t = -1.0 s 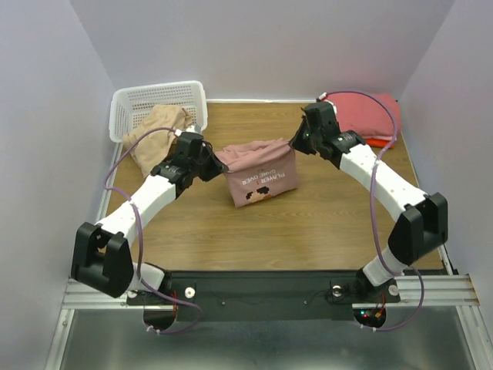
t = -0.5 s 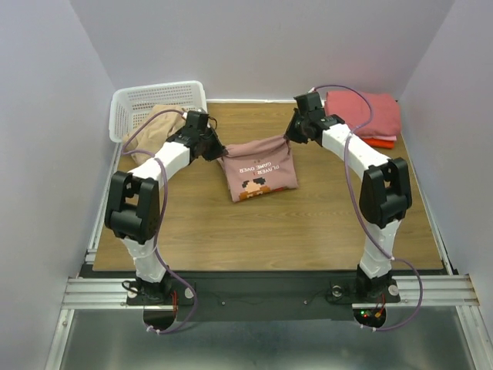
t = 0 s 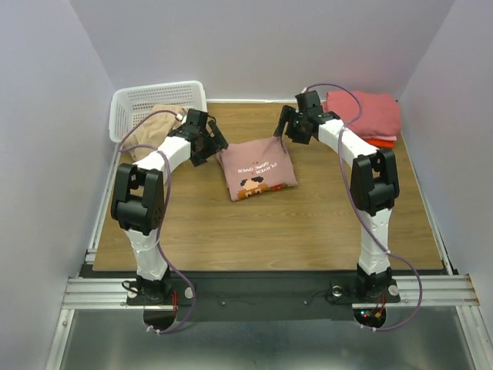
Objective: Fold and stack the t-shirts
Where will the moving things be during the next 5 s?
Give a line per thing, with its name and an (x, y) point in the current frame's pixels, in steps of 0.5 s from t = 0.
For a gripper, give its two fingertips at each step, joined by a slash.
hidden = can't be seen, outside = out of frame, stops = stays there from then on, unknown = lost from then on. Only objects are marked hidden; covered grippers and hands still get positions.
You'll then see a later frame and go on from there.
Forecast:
pink printed t-shirt: (257, 168) (257, 168) (255, 168) (251, 169) (274, 149) (298, 130) (323, 110) (340, 98) (347, 97) (360, 101) (367, 109)
left gripper: (227, 146)/(210, 160) (216, 170)/(200, 180) (213, 189)/(196, 199) (210, 193)/(193, 204) (201, 195)/(186, 206) (198, 195)/(183, 206) (199, 194)/(184, 205) (200, 193)/(185, 204) stops
right gripper: (277, 136)/(290, 140) (280, 156)/(295, 155) (278, 160)/(289, 159) (273, 162)/(278, 163) (287, 126)/(291, 128) (305, 99)/(309, 101) (328, 77)/(332, 79) (345, 63)/(349, 65) (360, 64)/(363, 66) (377, 74)/(388, 75) (376, 100)/(413, 102)

